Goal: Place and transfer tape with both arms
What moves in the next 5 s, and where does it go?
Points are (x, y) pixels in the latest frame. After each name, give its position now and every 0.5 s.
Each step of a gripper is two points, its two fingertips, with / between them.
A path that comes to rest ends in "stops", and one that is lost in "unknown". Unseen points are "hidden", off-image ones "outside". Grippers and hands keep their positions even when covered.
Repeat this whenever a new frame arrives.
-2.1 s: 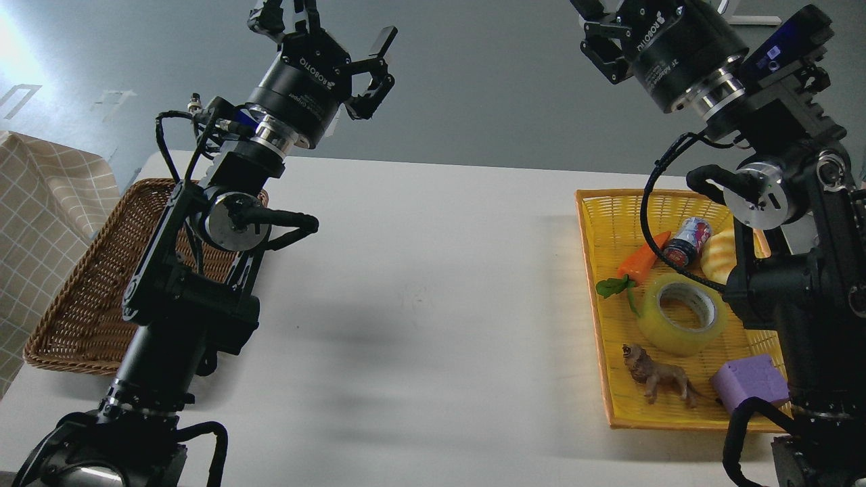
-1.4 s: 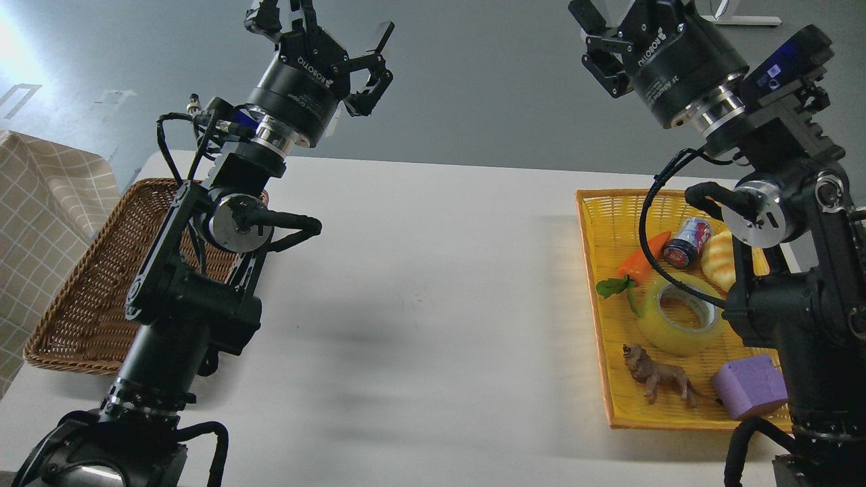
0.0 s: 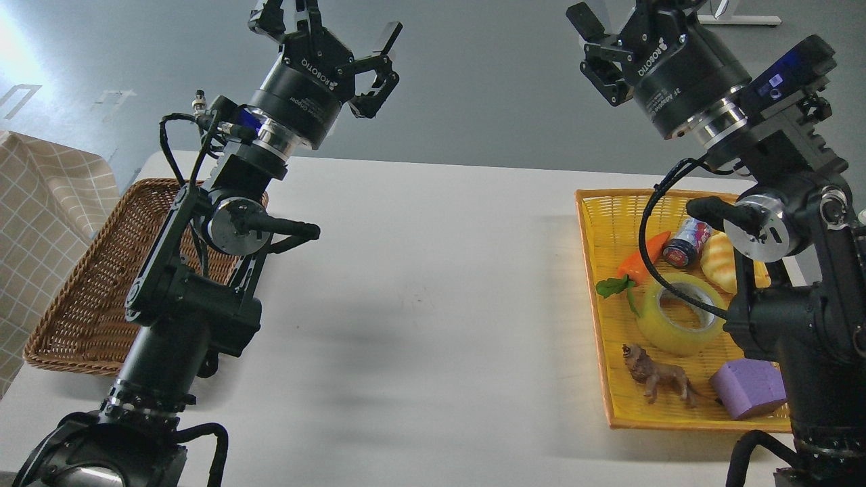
robot's left gripper: outside/(391, 19) outside/(391, 19) outside/(390, 18) outside/(389, 18) outside/(389, 19) outside/(387, 29) outside/(385, 34) outside/(386, 41) outside/(384, 37) outside/(382, 34) outside/(376, 28)
robot's right gripper: outside/(576, 1) outside/(576, 2) outside/(568, 9) outside/(550, 17) outside/(570, 10) outside/(711, 50) (761, 95)/(792, 126) (768, 156)/(809, 175) (799, 144)/(838, 169) (806, 142)/(845, 172) (751, 254)/(810, 260)

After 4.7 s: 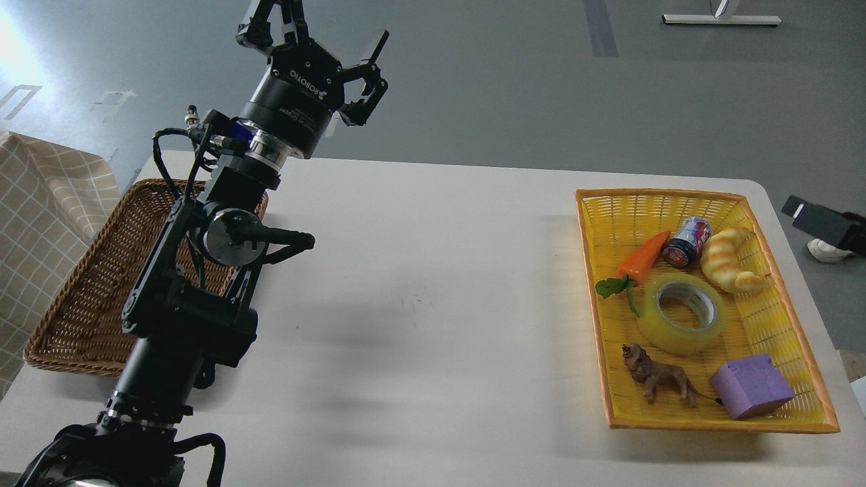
yellow tape roll: (681, 313) (681, 313) (681, 313) (681, 313) (681, 313) (681, 311) (681, 309) (692, 253) (590, 180) (484, 194) (450, 235)
robot's left gripper: outside/(377, 28) outside/(374, 30) outside/(373, 34) outside/(373, 41) outside/(364, 42) outside/(363, 42) outside/(353, 37) outside/(353, 36) outside/(355, 37) outside/(350, 36) outside/(339, 31)
robot's right gripper: (794, 191)/(847, 210) (737, 280)/(798, 279) (703, 293)/(760, 290) (699, 301)/(745, 301) (686, 303)/(732, 303) (693, 304)/(714, 305) (697, 307)/(704, 307) (721, 249)/(727, 249) (615, 139)/(618, 138) (455, 186)/(458, 184) (469, 225)/(472, 224)

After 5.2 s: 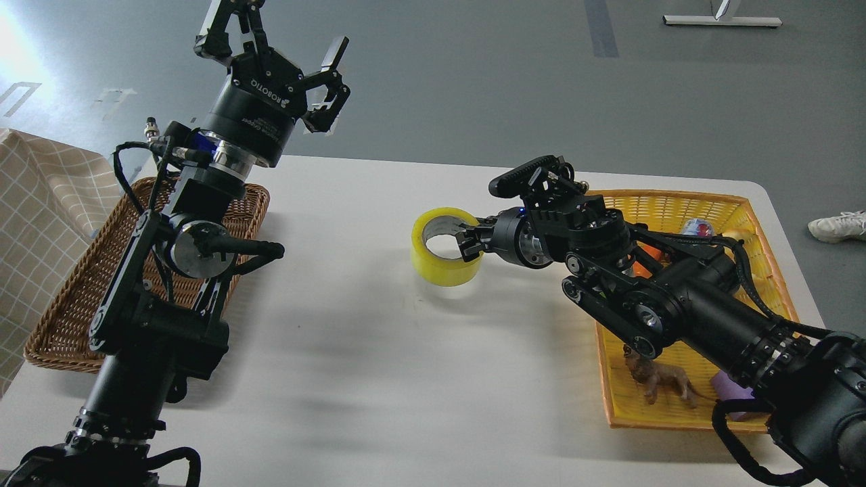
yellow tape roll: (448, 246) (433, 262) (434, 273) (436, 283) stops
robot's left gripper: outside/(337, 35) outside/(336, 36) outside/(330, 34) outside/(330, 35) outside/(361, 53) outside/(359, 50) outside/(353, 48) outside/(347, 41) (350, 22)/(382, 81) (414, 85)/(389, 110) (411, 181)/(367, 169)
robot's right gripper: (463, 231)/(467, 229) (441, 248)/(458, 241) (422, 251)/(468, 235) (417, 129)/(467, 131) outside/(506, 46) outside outside outside outside outside outside

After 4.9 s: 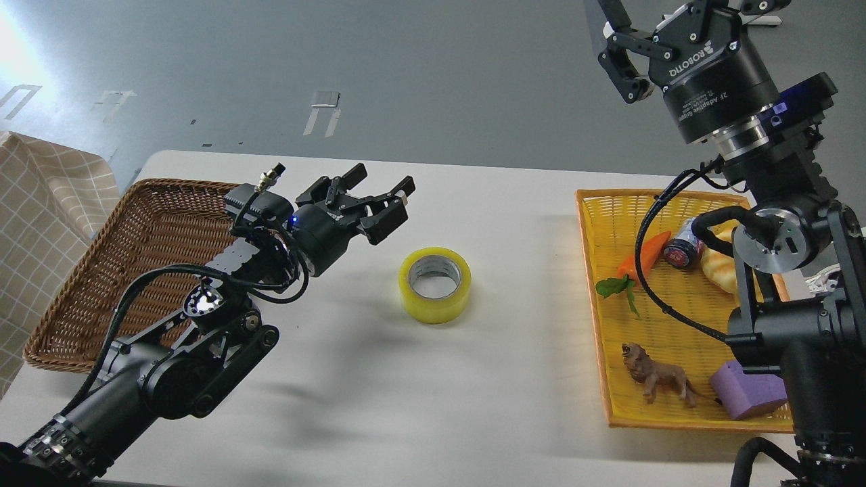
yellow tape roll: (436, 284) (436, 284) (436, 284) (436, 284) (436, 284) (436, 284) (434, 284) (424, 287) (415, 279) (375, 222) (302, 161)
robot's left gripper: (413, 173)/(369, 162) (406, 218)/(363, 200) (430, 250)/(389, 232) (439, 253)/(397, 232) (444, 263)/(403, 241) (439, 273)/(401, 250) (429, 275)/(411, 263) (409, 270)/(409, 270) (403, 261)/(403, 261) (397, 211)/(397, 211) (272, 136)/(272, 136)
robot's right gripper: outside outside outside outside outside/(625, 6) outside/(627, 20) outside/(627, 38) outside/(629, 53) outside/(631, 60) outside/(630, 64) (685, 5)/(623, 70)

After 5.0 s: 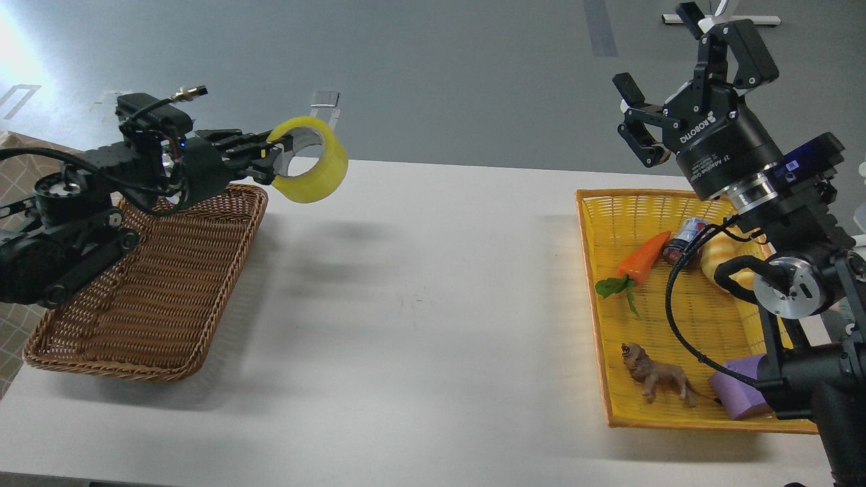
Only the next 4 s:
yellow tape roll: (307, 160) (182, 183) (152, 239) (142, 254) (141, 261) stops
robot's left gripper: (278, 138)/(278, 138) (158, 161)/(158, 161) (129, 220)/(123, 218) (131, 249)/(79, 233) (126, 238)/(72, 226) (133, 92)/(96, 113) outside/(220, 20) outside/(415, 20) unknown
robot's right gripper: (685, 5)/(623, 70) (681, 20)/(622, 83) (679, 30)/(621, 93) (678, 33)/(621, 95) (678, 32)/(621, 94) (679, 29)/(621, 91) (656, 27)/(607, 91) outside/(605, 40) unknown

